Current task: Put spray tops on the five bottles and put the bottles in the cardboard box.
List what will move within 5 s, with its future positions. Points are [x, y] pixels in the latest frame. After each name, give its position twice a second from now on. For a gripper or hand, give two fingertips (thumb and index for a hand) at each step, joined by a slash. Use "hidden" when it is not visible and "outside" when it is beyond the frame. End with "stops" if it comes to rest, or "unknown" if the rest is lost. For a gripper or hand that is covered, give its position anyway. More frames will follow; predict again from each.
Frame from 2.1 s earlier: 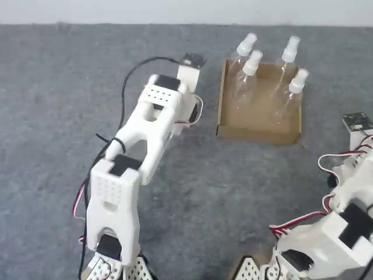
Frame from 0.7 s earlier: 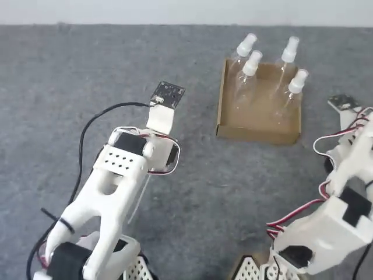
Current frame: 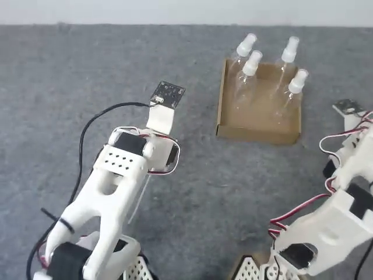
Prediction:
white spray top with tube: [149, 176] [126, 155] [113, 104] [115, 92] [121, 93] [126, 98] [138, 112] [153, 127] [159, 133] [162, 138] [164, 141]
left gripper: [156, 150]/[163, 153] [129, 118]/[139, 119] [96, 72]/[112, 68] [94, 61]/[111, 57] [100, 61]/[116, 57] [107, 68]/[122, 62] [120, 83]/[136, 78] [138, 100]/[153, 98] [141, 109]/[157, 109] [140, 117]/[158, 118] [139, 121]/[159, 122]
right gripper: [325, 171]/[346, 159] [303, 134]/[328, 125] [204, 159]/[226, 142] [168, 167]/[190, 148] [153, 171]/[174, 151] [154, 170]/[174, 150] [153, 173]/[171, 151] [150, 164]/[169, 143] [152, 162]/[172, 142] [155, 163]/[176, 143] [157, 163]/[178, 143]

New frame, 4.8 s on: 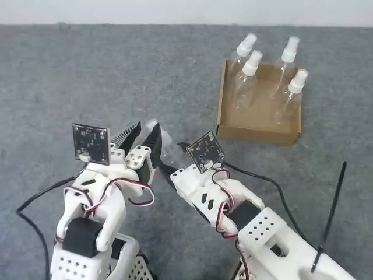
white spray top with tube: [164, 141] [164, 141] [165, 143] [167, 145] [169, 148] [185, 129] [178, 86] [159, 103] [185, 121] [256, 77] [251, 76]
clear plastic bottle: [180, 167] [180, 167] [181, 168] [182, 169] [183, 170] [198, 152] [191, 111] [174, 126] [192, 138] [252, 96] [249, 96]
left gripper: [140, 121]/[159, 123] [139, 120]/[159, 122] [140, 118]/[159, 120] [142, 116]/[160, 119] [145, 113]/[160, 117] [121, 109]/[146, 113] [148, 138]/[171, 145] [150, 139]/[186, 164] [151, 139]/[188, 162] [152, 139]/[186, 153] [151, 141]/[155, 142]
right gripper: [157, 163]/[178, 143] [157, 163]/[178, 143] [158, 164]/[178, 144] [159, 164]/[179, 145] [160, 165]/[180, 146] [174, 141]/[199, 128] [166, 100]/[193, 89] [148, 121]/[176, 106] [166, 130]/[197, 115] [239, 85]/[268, 80] [238, 85]/[264, 82]

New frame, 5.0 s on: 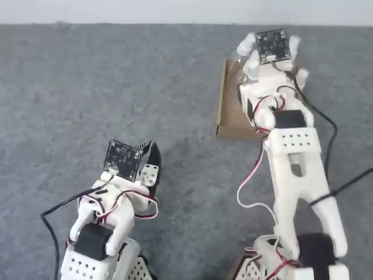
white spray top with tube: [251, 76] [249, 89] [248, 92] [248, 92] [255, 96] stops
clear plastic bottle: [249, 96] [247, 107] [246, 109] [246, 109] [251, 112] stops
left gripper: [151, 141]/[155, 142] [152, 141]/[155, 142] [152, 141]/[155, 142] [152, 141]/[155, 142] [152, 141]/[155, 142] [152, 141]/[155, 142] [136, 138]/[140, 139] [116, 140]/[120, 141] [119, 165]/[123, 165] [121, 175]/[125, 176] [121, 175]/[125, 176]
right gripper: [238, 85]/[264, 82] [235, 97]/[260, 93] [235, 100]/[259, 96] [235, 100]/[261, 96] [238, 103]/[268, 98] [241, 104]/[275, 100] [247, 127]/[280, 122] [252, 161]/[280, 155] [259, 179]/[273, 176] [286, 194]/[291, 194] [286, 195]/[291, 195]

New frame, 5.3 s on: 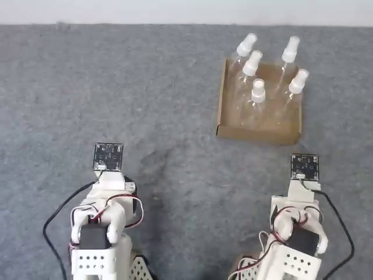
white spray top with tube: [257, 97] [257, 97] [257, 97] [257, 97] [257, 97] [257, 97] [257, 97] hidden hidden [261, 65] hidden
white spray top with tube: [287, 59] [287, 59] [287, 59] [287, 59] [287, 59] [287, 59] [287, 59] [287, 59] [287, 54] [337, 13] [302, 101]
white spray top with tube: [294, 90] [294, 90] [294, 90] [294, 90] [294, 90] [294, 90] [294, 90] [294, 90] [294, 75] [345, 41] [302, 128]
clear plastic bottle: [254, 113] [254, 113] [254, 113] [254, 113] [254, 113] [254, 113] [254, 113] [254, 113] hidden [281, 99] [239, 143]
clear plastic bottle: [280, 78] [280, 78] [280, 78] [280, 78] [280, 78] [280, 78] [280, 78] [280, 78] [278, 74] [273, 71] [274, 75]
clear plastic bottle: [287, 107] [287, 107] [287, 107] [287, 107] [287, 107] [287, 107] [287, 107] [287, 107] [288, 98] [286, 113] [281, 111]
hand on the left: outside outside outside outside outside outside [341, 79]/[312, 52] [265, 61]/[237, 32] [261, 47]/[249, 32] [248, 20]/[236, 6] [198, 76]/[184, 58]
hand on the right: outside outside outside outside outside outside [357, 79]/[351, 40] [283, 71]/[282, 32] [276, 52]/[279, 42] [335, 7]/[341, 1] [303, 100]/[295, 95]

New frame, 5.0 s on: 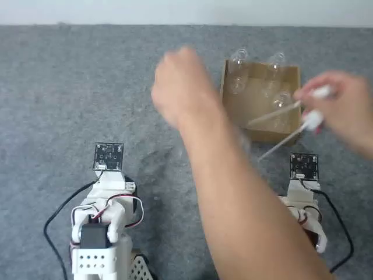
white spray top with tube: hidden [227, 128] [226, 132] [211, 133] [246, 133] [231, 138] [224, 140] stops
white spray top with tube: hidden hidden hidden hidden hidden [180, 147] [178, 146] [158, 139] stops
white spray top with tube: hidden hidden hidden hidden [224, 140] [193, 143] [182, 143] [183, 143] [178, 142] [179, 140] [180, 139]
white spray top with tube: [302, 101] [306, 195] [304, 202] [305, 203] [308, 208] hidden hidden [308, 209] stops
white spray top with tube: [302, 128] [297, 201] hidden hidden hidden hidden hidden hidden hidden hidden hidden
clear plastic bottle: [239, 143] [258, 160] [275, 157] [283, 163] [277, 160] [275, 159] stops
clear plastic bottle: [238, 72] [238, 72] [238, 72] [238, 72] [238, 72] [238, 72] [238, 72] hidden hidden hidden [194, 165]
clear plastic bottle: hidden hidden hidden hidden [258, 172] [254, 169] [248, 169] stops
clear plastic bottle: [274, 75] [274, 75] [274, 75] [274, 75] [274, 75] [274, 75] [268, 73] [266, 79] [332, 149] [333, 147] [333, 145]
clear plastic bottle: [281, 111] [283, 113] [285, 112] [285, 112] [284, 113] [284, 113] [279, 109] [269, 100] [349, 163] [357, 172] [360, 176]
hand on the left: [198, 76]/[184, 58] [221, 96]/[209, 82] [211, 103]/[197, 90] [179, 100]/[161, 86] [211, 118]/[193, 104] [196, 123]/[179, 113] [201, 96]/[178, 85] [238, 61]/[211, 34] [195, 140]/[172, 143] outside outside
hand on the right: [303, 100]/[295, 95] [318, 163]/[298, 136] [301, 170]/[285, 142] [315, 184]/[301, 152] [303, 171]/[286, 142] [301, 138]/[305, 104] [270, 118]/[283, 48] [257, 83]/[260, 56] [335, 135]/[343, 125] outside outside

